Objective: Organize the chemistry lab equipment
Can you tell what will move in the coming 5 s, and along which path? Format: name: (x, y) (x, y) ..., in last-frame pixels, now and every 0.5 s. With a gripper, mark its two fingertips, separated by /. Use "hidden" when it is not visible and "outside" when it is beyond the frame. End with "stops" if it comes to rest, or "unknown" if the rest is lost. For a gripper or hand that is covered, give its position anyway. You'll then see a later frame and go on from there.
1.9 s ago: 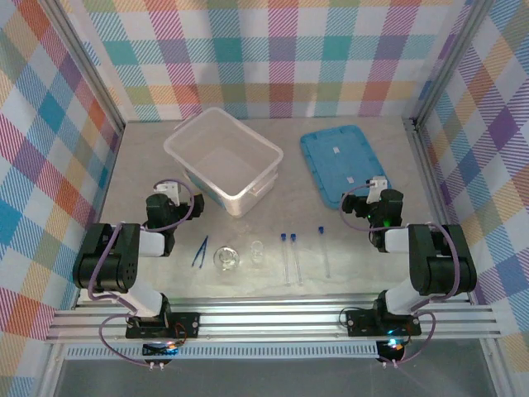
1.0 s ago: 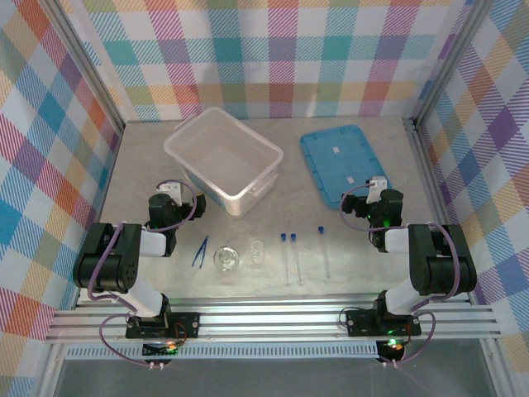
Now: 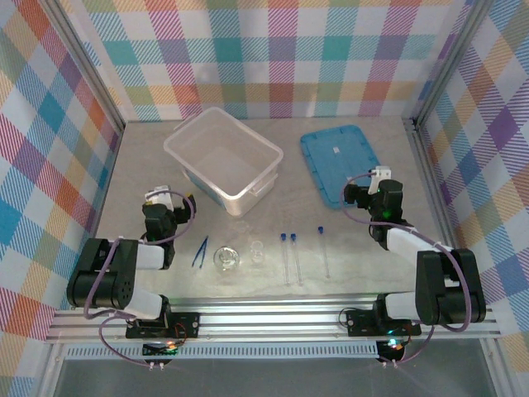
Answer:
robot's left gripper: (159, 200)/(187, 195) (158, 191)/(188, 187) (169, 192)/(199, 190) (174, 189)/(205, 188) (188, 193)/(221, 195) (194, 196)/(227, 200) (199, 200)/(232, 204) (208, 209)/(240, 216) (206, 218)/(236, 222) (211, 225)/(238, 231) (229, 226)/(252, 234)
robot's right gripper: (351, 184)/(379, 184) (361, 171)/(390, 180) (358, 179)/(386, 190) (350, 174)/(378, 183) (342, 174)/(372, 181) (339, 179)/(369, 184) (335, 184)/(366, 187) (337, 192)/(368, 198) (338, 209)/(367, 214) (326, 226)/(350, 227) (320, 239)/(335, 238)

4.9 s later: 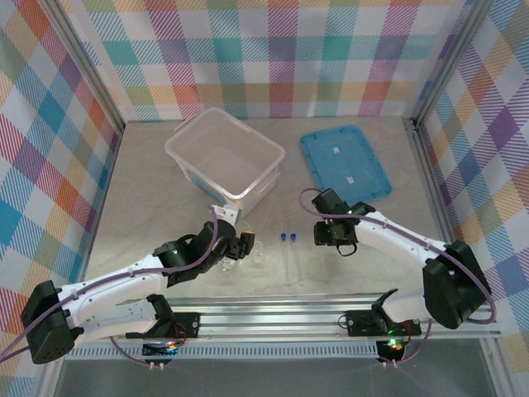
blue-capped test tube: (324, 251) (324, 251) (324, 251) (324, 251) (325, 244) (325, 227) (322, 218) (317, 212) (313, 206) (305, 207) (299, 209)
robot's left gripper: (226, 226)/(249, 234) (237, 225)/(260, 234) (242, 225)/(269, 237) (245, 220)/(272, 232) (252, 218)/(277, 229) (268, 222)/(290, 231) (289, 222)/(306, 228) (306, 223)/(317, 224) (310, 223)/(316, 223) (310, 223)/(312, 223) (296, 227)/(298, 228)
robot's right gripper: (321, 237)/(337, 237) (317, 239)/(328, 239) (317, 239)/(325, 239) (319, 239)/(324, 238) (321, 233)/(324, 233) (326, 212)/(328, 212) (317, 199)/(319, 199) (311, 192)/(313, 193) (307, 192)/(309, 192) (305, 193)/(311, 194) (321, 184)/(336, 186)

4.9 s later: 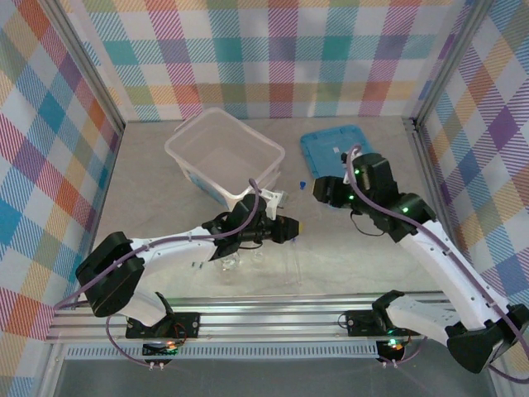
blue-capped test tube: (299, 208) (297, 209) (294, 210) (292, 210) (292, 210) (292, 212) (296, 209) (297, 204) (292, 201) (285, 200) (284, 201)
robot's left gripper: (298, 226)/(301, 226) (288, 228)/(291, 230) (283, 230)/(286, 233) (283, 232)/(285, 234) (284, 232)/(286, 234) (285, 232)/(287, 235) (271, 220)/(292, 238) (254, 211)/(278, 225) (232, 216)/(255, 224) (223, 219)/(246, 225) (219, 222)/(243, 228)
robot's right gripper: (317, 185)/(331, 187) (311, 191)/(323, 194) (301, 194)/(310, 198) (296, 197)/(302, 200) (294, 199)/(298, 202) (293, 201)/(296, 202) (297, 201)/(299, 202) (298, 195)/(301, 194) (290, 182)/(294, 181) (284, 183)/(288, 182) (282, 183)/(285, 182)

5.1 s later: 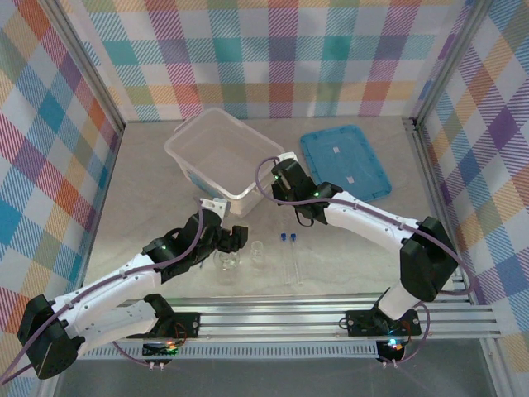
robot's left gripper: (219, 222)/(243, 228) (218, 223)/(242, 228) (219, 223)/(243, 228) (220, 223)/(244, 228) (224, 225)/(246, 230) (231, 225)/(251, 232) (251, 226)/(269, 236) (259, 230)/(275, 242) (255, 227)/(272, 239) stops
robot's right gripper: (281, 184)/(285, 183) (280, 184)/(284, 183) (282, 185)/(285, 184) (281, 188)/(287, 186) (281, 187)/(294, 184) (291, 197)/(303, 194) (297, 230)/(307, 228) (295, 247)/(304, 246) (292, 247)/(300, 245) (293, 249)/(301, 248) (296, 248)/(299, 247)

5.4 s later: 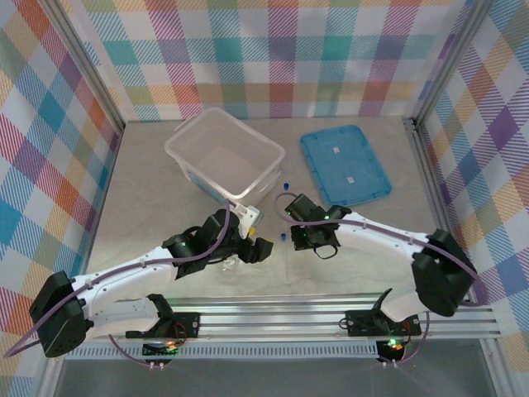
blue-capped test tube: (301, 251) (306, 234) (303, 226) (300, 220) (297, 216) (295, 215) (293, 215) (291, 215) stops
robot's left gripper: (255, 232)/(271, 244) (272, 234)/(287, 243) (284, 232)/(298, 238) (289, 232)/(301, 236) (291, 232)/(300, 234) (292, 232)/(298, 233) (290, 231)/(294, 232) (289, 231)/(291, 231) (282, 234)/(284, 235) (279, 238)/(281, 240) (279, 238)/(281, 240)
robot's right gripper: (300, 240)/(303, 239) (305, 221)/(307, 221) (302, 210)/(304, 210) (297, 206)/(298, 206) (292, 205)/(294, 205) (291, 204)/(293, 204) (290, 203)/(292, 204) (287, 202)/(295, 203) (303, 186)/(313, 189) (295, 198)/(304, 200) (288, 202)/(298, 205)

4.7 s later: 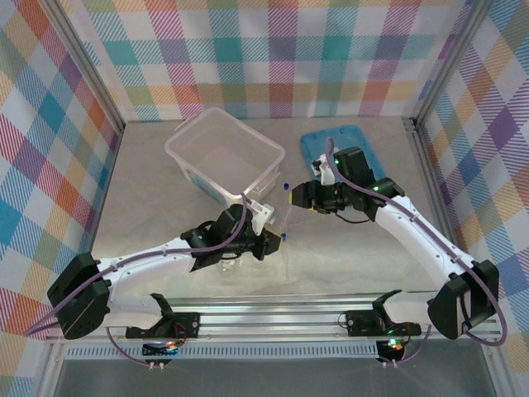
blue-capped test tube: (288, 214) (288, 216) (289, 218) (290, 217) (296, 213) (303, 210) (302, 205) (297, 206) (293, 205) (293, 207) (293, 211)
robot's left gripper: (279, 239)/(281, 240) (280, 239)/(282, 240) (280, 240)/(282, 241) (280, 239)/(283, 241) (275, 235)/(284, 241) (266, 225)/(278, 231) (259, 225)/(272, 231) (254, 228)/(269, 233) stops
robot's right gripper: (290, 200)/(300, 203) (286, 204)/(294, 207) (286, 205)/(290, 207) (288, 205)/(290, 206) (295, 200)/(297, 201) (306, 190)/(309, 190) (304, 179)/(308, 179) (300, 180)/(304, 179) (298, 182)/(301, 181) (297, 184)/(301, 183) (297, 189)/(304, 188)

